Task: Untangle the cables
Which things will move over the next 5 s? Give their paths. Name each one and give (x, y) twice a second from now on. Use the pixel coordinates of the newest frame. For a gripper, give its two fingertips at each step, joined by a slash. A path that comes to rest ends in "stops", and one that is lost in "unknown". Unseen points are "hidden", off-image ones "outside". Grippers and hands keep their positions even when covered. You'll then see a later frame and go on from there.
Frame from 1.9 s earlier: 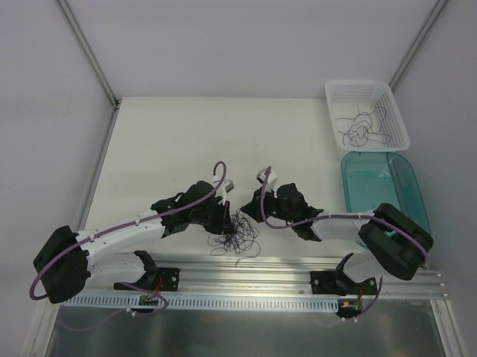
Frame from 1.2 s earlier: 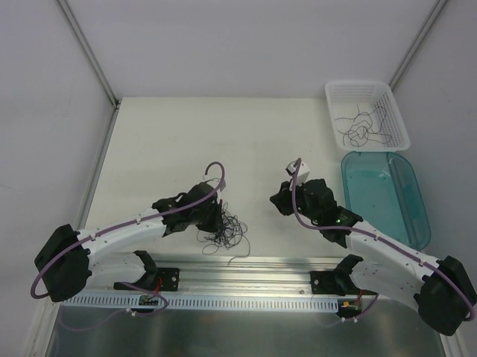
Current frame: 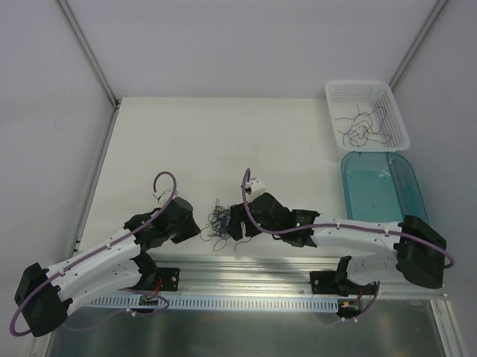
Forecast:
tangled bundle of thin dark cables: (223, 224) (223, 224) (227, 225) (257, 212) (283, 198) (291, 201) (291, 209) (280, 211) (270, 209) (272, 209) (276, 210)
long thin dark cable: (221, 227) (221, 227) (225, 227) (233, 209) (220, 187) (213, 194) (211, 212) (212, 230) (209, 233) stops
short thin dark cable: (225, 225) (225, 225) (230, 226) (258, 213) (285, 200) (293, 203) (293, 210) (281, 213) (272, 211) (274, 211) (278, 212)
robot's left gripper: (191, 234)/(199, 230) (198, 235)/(204, 232) (204, 235)/(205, 235) (190, 208)/(190, 208) (145, 171)/(145, 171) (111, 170)/(112, 170) (137, 188)/(149, 185) (190, 197)/(210, 203) (232, 204)/(248, 220) (244, 207)/(257, 222) (250, 214)/(259, 224)
robot's right gripper: (226, 229)/(244, 222) (217, 226)/(234, 219) (216, 226)/(230, 221) (259, 213)/(259, 213) (304, 199)/(304, 199) (308, 200)/(308, 200) (292, 206)/(292, 206) (278, 207)/(278, 207) (271, 206)/(271, 206) (277, 203)/(277, 203) (278, 205)/(278, 205)

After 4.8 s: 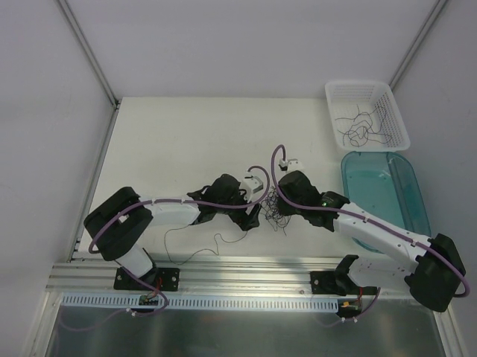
tangled bundle of thin dark cables: (277, 210) (276, 211) (296, 208) (300, 208) (310, 185) (302, 183) (276, 205) (274, 206) (276, 209) (277, 215) (272, 220)
long thin dark cable: (210, 234) (212, 234) (216, 228) (200, 209) (192, 201) (182, 204) (183, 217) (183, 217) stops
short thin dark cable: (278, 211) (277, 213) (297, 210) (301, 209) (312, 186) (305, 184) (278, 206) (277, 208) (279, 211) (279, 216) (273, 222)
robot's left gripper: (248, 209)/(259, 224) (260, 219)/(261, 219) (241, 200)/(242, 200) (165, 177)/(166, 176) (123, 177)/(123, 177) (115, 184)/(115, 183) (155, 191)/(156, 190) (156, 189)/(156, 189) (154, 189)/(154, 189) (164, 192)/(180, 190) (211, 198)/(227, 205)
robot's right gripper: (278, 204)/(278, 204) (278, 206)/(278, 206) (297, 206)/(297, 206) (310, 207)/(310, 207) (326, 192)/(326, 192) (318, 184)/(319, 184) (280, 201)/(293, 197) (258, 200)/(267, 193) (259, 210)/(264, 205) (260, 208)/(260, 208) (254, 214)/(254, 214)

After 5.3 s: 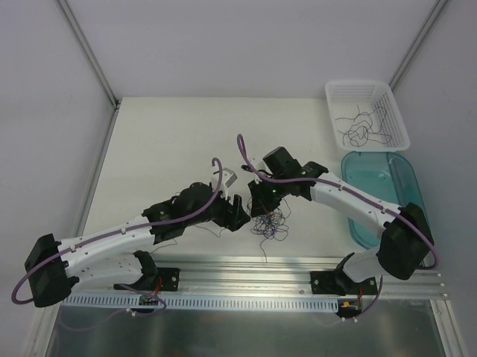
tangled bundle of thin dark cables: (270, 222) (271, 226) (284, 232) (306, 212) (304, 212) (299, 215) stops
long thin dark cable: (186, 219) (186, 219) (191, 211) (169, 204) (170, 206) (176, 208) (180, 209) (184, 209) (186, 207) (197, 199) (208, 196)
short thin dark cable: (271, 224) (272, 228) (286, 234) (307, 214) (309, 213) (306, 216) stops
robot's left gripper: (235, 208)/(250, 217) (240, 203)/(240, 204) (210, 178)/(210, 178) (171, 171)/(172, 171) (191, 173)/(191, 173) (168, 193)/(174, 190) (147, 217)/(169, 201) (152, 223)/(172, 206) (160, 218)/(172, 210) (183, 208)/(184, 208) (208, 188)/(208, 188)
robot's right gripper: (252, 215)/(252, 215) (254, 220)/(254, 220) (272, 226)/(272, 226) (303, 193)/(303, 193) (281, 193)/(298, 189) (263, 212)/(279, 205) (260, 223)/(279, 213) (256, 228)/(275, 216) (256, 232)/(273, 219) (256, 232)/(274, 220) (260, 211)/(282, 207)

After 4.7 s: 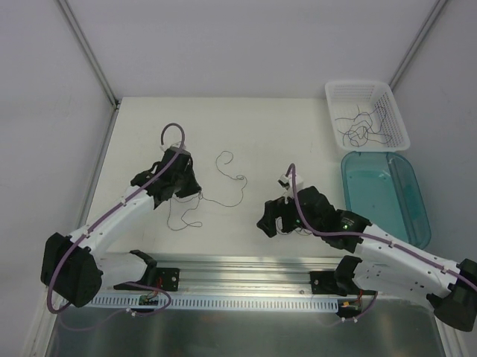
long thin dark cable: (206, 193) (210, 199) (212, 205) (213, 206) (214, 209) (219, 211) (227, 209) (229, 207) (229, 210) (237, 209) (251, 201)
robot's left gripper: (199, 189)/(200, 189) (211, 194)/(212, 194) (211, 203)/(212, 203) (212, 207)/(213, 207) (213, 206)/(213, 206) (220, 198)/(221, 198) (231, 197)/(231, 197) (231, 195)/(231, 195) (234, 195)/(234, 195) (240, 196)/(241, 195) (236, 195)/(242, 192)
robot's right gripper: (258, 224)/(278, 214) (257, 203)/(280, 201) (240, 204)/(258, 201) (244, 203)/(253, 201) (244, 202)/(244, 202) (230, 205)/(230, 205) (224, 209)/(228, 206) (231, 212)/(239, 207) (231, 207)/(244, 199) (230, 206)/(238, 200) (243, 203)/(243, 203)

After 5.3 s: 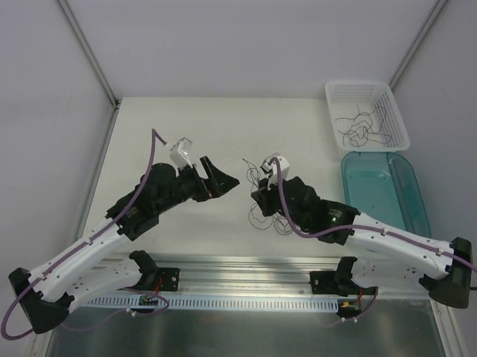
tangled bundle of thin dark cables: (299, 215) (299, 215) (299, 215) (299, 215) (299, 215) (282, 211) (264, 208) (242, 204) (234, 202) (234, 203) (235, 207)
long thin dark cable: (260, 193) (319, 149) (378, 185) (376, 203) (372, 199) stops
short thin dark cable: hidden (306, 216) (306, 216) (306, 216) (306, 216) (289, 213) (271, 210) (250, 205) (242, 204) stops
robot's left gripper: (221, 184)/(238, 180) (180, 178)/(207, 180) (165, 194)/(192, 195) (165, 195)/(192, 198) (165, 196)/(192, 198) (167, 197)/(193, 199) (167, 197)/(194, 200) (177, 198)/(202, 202) (208, 200)/(233, 203) (228, 203)/(252, 205) (240, 208)/(241, 208)
robot's right gripper: (253, 193)/(253, 193) (316, 146)/(316, 146) (383, 168)/(383, 168) (380, 186)/(380, 186) (374, 172)/(397, 187) (316, 184)/(340, 189) (281, 216)/(290, 215) (234, 208)/(251, 201) (258, 208)/(281, 208) (262, 207)/(283, 210) (255, 212)/(272, 214)

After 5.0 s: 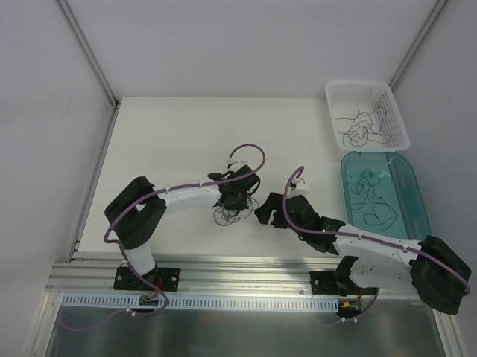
tangled bundle of thin dark cables: (235, 207) (236, 208) (234, 210) (208, 206) (189, 206) (192, 209) (211, 216) stops
short thin dark cable: (243, 206) (244, 207) (243, 208) (263, 198) (303, 186) (316, 177) (314, 167) (342, 129) (356, 131) stops
robot's left gripper: (240, 208)/(241, 208) (241, 205)/(241, 205) (239, 208)/(240, 208) (207, 206)/(208, 206) (187, 205)/(188, 205) (193, 209)/(194, 209) (198, 204)/(222, 205) (174, 179)/(201, 181) (168, 188)/(194, 191) (172, 190)/(198, 193) (181, 195)/(204, 199)
robot's right gripper: (256, 211)/(273, 213) (250, 213)/(259, 215) (249, 213)/(249, 213) (275, 198)/(275, 198) (317, 186)/(317, 186) (333, 175)/(333, 175) (327, 160)/(327, 160) (351, 121)/(351, 121) (371, 92)/(385, 98) (319, 123)/(338, 129) (243, 201)/(257, 195)

